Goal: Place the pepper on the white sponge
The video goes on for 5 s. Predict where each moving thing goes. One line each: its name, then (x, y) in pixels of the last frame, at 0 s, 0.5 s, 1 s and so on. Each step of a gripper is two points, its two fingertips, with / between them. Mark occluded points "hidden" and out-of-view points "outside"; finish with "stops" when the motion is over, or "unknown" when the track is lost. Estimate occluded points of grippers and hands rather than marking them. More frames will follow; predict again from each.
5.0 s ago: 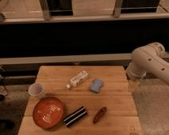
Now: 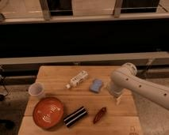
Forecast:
robot gripper: (104, 87)/(117, 104) (103, 89)/(117, 105) (102, 90)/(116, 106) (101, 92)/(116, 108) (101, 93)/(115, 109) (100, 95)/(114, 110) (99, 96)/(114, 111) (98, 98)/(113, 112) (98, 99)/(113, 114) (97, 100)/(112, 114) (97, 100)/(112, 114)

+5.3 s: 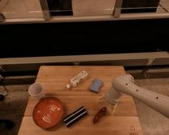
dark red pepper: (100, 115) (99, 113) (99, 110) (98, 108) (98, 106) (97, 103) (97, 101) (96, 98) (96, 96) (95, 93) (95, 92)
robot gripper: (98, 101)/(112, 114) (98, 99)/(111, 111) (98, 97)/(110, 108) (98, 96)/(109, 106) (98, 94)/(108, 103) (98, 92)/(106, 100) (98, 91)/(105, 97) (98, 89)/(104, 95) (98, 88)/(103, 92) (98, 86)/(102, 89) (99, 85)/(102, 87)

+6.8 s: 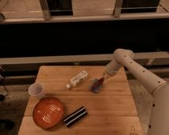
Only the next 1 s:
robot gripper: (101, 77)/(105, 80) (100, 75)/(106, 82) (98, 72)/(108, 83)

